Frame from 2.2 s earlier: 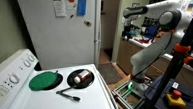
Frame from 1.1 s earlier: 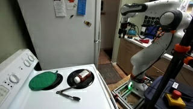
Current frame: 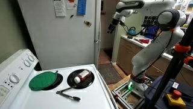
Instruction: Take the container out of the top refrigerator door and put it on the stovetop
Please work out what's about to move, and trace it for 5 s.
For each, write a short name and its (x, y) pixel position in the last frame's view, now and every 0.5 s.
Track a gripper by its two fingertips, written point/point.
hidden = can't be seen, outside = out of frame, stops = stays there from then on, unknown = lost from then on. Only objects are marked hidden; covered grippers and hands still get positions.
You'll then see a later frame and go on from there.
white refrigerator door with shelves: (98, 19) (98, 19) (98, 19) (98, 19) (98, 19) (98, 19) (98, 19) (98, 19) (100, 18) (103, 18) (104, 18)
gripper: (111, 34)/(108, 33) (105, 34)/(104, 34) (102, 34)/(101, 33) (102, 33)/(101, 33) (101, 33)/(101, 33) (99, 34)/(99, 34) (98, 34)/(98, 34) (99, 34)/(99, 34) (105, 34)/(105, 34) (111, 30)/(110, 31) (113, 29)/(111, 30)

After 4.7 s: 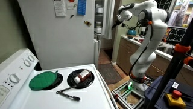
gripper: (112, 29)/(110, 30) (113, 29)/(112, 30) (115, 26)/(113, 27) (115, 26)/(113, 27) (118, 25)/(117, 26) (121, 23)/(120, 24) (121, 23)/(120, 23) (123, 20)/(121, 19) (119, 20)/(118, 20) (115, 21)/(113, 21) (114, 21)/(112, 22)

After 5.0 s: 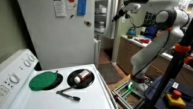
translucent plastic container: (102, 7) (106, 8) (108, 8) stops
gripper: (114, 21)/(112, 22) (118, 22)/(115, 22) (120, 21)/(117, 22) (120, 21)/(117, 22) (122, 19)/(118, 19) (122, 18)/(118, 17) (123, 13)/(119, 12) (119, 1)/(116, 0) outside outside (110, 1)/(106, 1)

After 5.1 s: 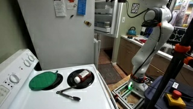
translucent plastic container: (108, 8) (109, 8) (109, 8) (110, 8) (111, 8) (110, 5) (110, 4) (110, 6) (110, 8) (111, 8) (112, 8)
gripper: (110, 1)/(106, 1) (110, 3)/(106, 4) (110, 5)/(105, 6) (108, 6)/(106, 6) (109, 6)/(108, 6) (108, 1)/(108, 1) outside (107, 3)/(107, 3) (108, 4)/(106, 4) (111, 4)/(107, 5) (111, 6)/(108, 7)

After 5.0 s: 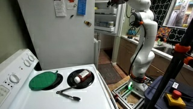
translucent plastic container: (112, 8) (112, 8) (112, 6) (112, 6) (112, 6) (113, 10) (110, 15) (109, 18) (109, 25) (110, 31) (110, 35)
gripper: (111, 6)/(108, 7) (110, 7)/(109, 8) (109, 6)/(108, 6) outside (110, 3)/(110, 3) (113, 9)/(112, 9) (109, 17)/(109, 16) (109, 16)/(109, 16) (109, 23)/(109, 23) (112, 33)/(112, 32) (111, 34)/(112, 34)

